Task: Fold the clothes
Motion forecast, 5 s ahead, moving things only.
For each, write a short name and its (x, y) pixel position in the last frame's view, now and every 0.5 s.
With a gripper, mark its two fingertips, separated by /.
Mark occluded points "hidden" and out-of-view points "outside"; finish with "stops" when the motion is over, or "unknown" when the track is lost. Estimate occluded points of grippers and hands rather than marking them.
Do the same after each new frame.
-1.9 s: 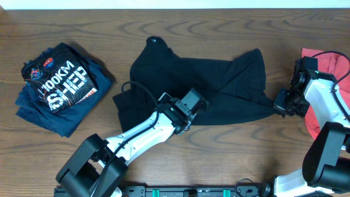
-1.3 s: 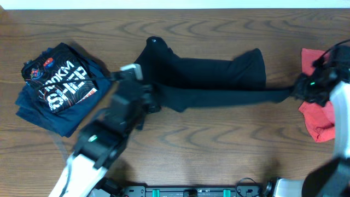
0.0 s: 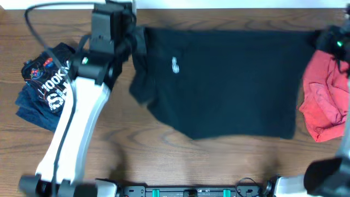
black t-shirt: (221, 79) (223, 25) (219, 56) (219, 88) (219, 87) (218, 83) (217, 82) stops
robot's left gripper: (137, 26)/(137, 26) outside (137, 85)/(138, 84) (148, 138)/(149, 138) (159, 122)/(160, 122) (172, 109)/(172, 109) (163, 96)/(163, 96) (158, 91)/(172, 88) (139, 110)/(157, 104) (134, 120)/(152, 113) (142, 118)/(142, 118)
robot's right gripper: (321, 32)/(321, 32) outside (316, 94)/(316, 94) (317, 126)/(317, 126) (315, 114)/(315, 114) (313, 104)/(313, 104) (309, 97)/(309, 97) (305, 90)/(309, 93) (294, 95)/(302, 100) (292, 98)/(300, 103) (291, 99)/(299, 104)

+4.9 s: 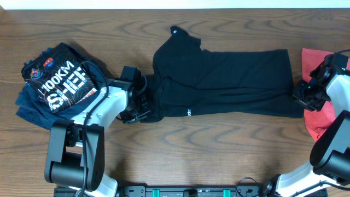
black t-shirt: (217, 82) (206, 86) (201, 88) stops
robot's left gripper: (141, 118)/(144, 117) (117, 120)/(118, 120) (112, 123)/(119, 119) (136, 108)/(152, 104) (147, 111)/(165, 108) (163, 111)/(181, 109) (169, 112)/(179, 110) (171, 115)/(185, 116) (173, 111)/(173, 111) (154, 90)/(155, 90) (154, 90)/(155, 90)
robot's right gripper: (291, 99)/(299, 104) (290, 103)/(298, 108) (290, 104)/(299, 110) (281, 99)/(292, 104) (282, 100)/(294, 104) (281, 102)/(293, 106) (281, 102)/(292, 106) (281, 102)/(292, 106) (281, 102)/(292, 106) (282, 100)/(290, 103) (275, 97)/(286, 100)

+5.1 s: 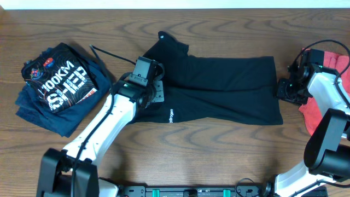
black t-shirt: (200, 88) (200, 88) (200, 88) (200, 88) (201, 89) (201, 89) (201, 89) (202, 97) (202, 103) stops
robot's left gripper: (155, 91)/(155, 91) (157, 88)/(158, 88) (159, 89)/(160, 89) (159, 92)/(160, 92) (156, 90)/(165, 89) (137, 97)/(150, 96) (129, 116)/(141, 114) (122, 139)/(135, 136) (121, 123)/(141, 119) (132, 66)/(155, 63) (144, 51)/(164, 51)
robot's right gripper: (275, 95)/(286, 98) (265, 83)/(275, 85) (267, 85)/(267, 85) (282, 92)/(282, 92) (282, 90)/(290, 92) (278, 100)/(288, 103) (266, 113)/(274, 116) (279, 125)/(287, 128) (285, 110)/(297, 116) (277, 90)/(294, 97) (276, 90)/(292, 96)

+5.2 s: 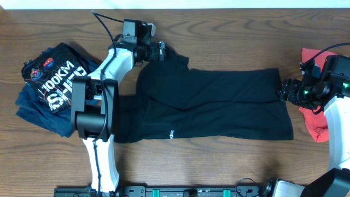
black t-shirt: (202, 103) (202, 103) (202, 103) (202, 103) (202, 103) (202, 105) (202, 111) (201, 118) stops
robot's left gripper: (148, 51)/(167, 51) (160, 53)/(172, 54) (164, 56)/(165, 56) (164, 65)/(164, 65) (163, 66)/(164, 66) (163, 66)/(164, 66) (158, 75)/(158, 75) (147, 103)/(148, 103) (148, 116)/(148, 116) (149, 127)/(151, 126) (145, 126)/(153, 126)
robot's right gripper: (276, 90)/(292, 96) (276, 91)/(292, 96) (277, 78)/(295, 83) (263, 68)/(282, 71) (263, 67)/(275, 68) (272, 69)/(272, 69) (282, 79)/(283, 79) (286, 100)/(286, 100) (287, 103)/(287, 103) (286, 105)/(290, 105) (287, 106)/(292, 107)

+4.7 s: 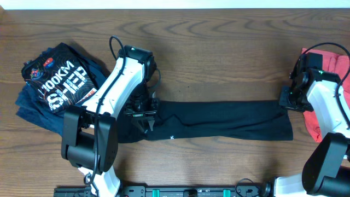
robot's left gripper: (143, 131)/(151, 130) (145, 123)/(157, 123) (164, 124)/(178, 126) (167, 119)/(181, 121) (173, 120)/(181, 121) (173, 122)/(175, 122) (180, 111)/(180, 111) (180, 108)/(192, 112) (158, 108)/(162, 108) (145, 125)/(151, 125) (138, 114)/(151, 113)

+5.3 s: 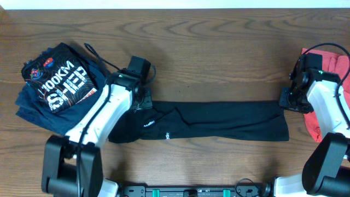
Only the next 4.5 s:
black t-shirt: (198, 120) (198, 120) (198, 120) (198, 120) (198, 120) (213, 119) (215, 119) (205, 120) stops
robot's left gripper: (131, 105)/(144, 103) (134, 116)/(135, 116) (127, 119)/(136, 116) (120, 111)/(132, 107) stops
robot's right gripper: (283, 106)/(295, 108) (283, 106)/(295, 108) (280, 107)/(297, 111) (272, 114)/(291, 117) (268, 123)/(282, 125) (287, 122)/(289, 123) (283, 112)/(284, 112) (247, 112)/(250, 112) (236, 117)/(243, 115) (229, 119)/(239, 116)

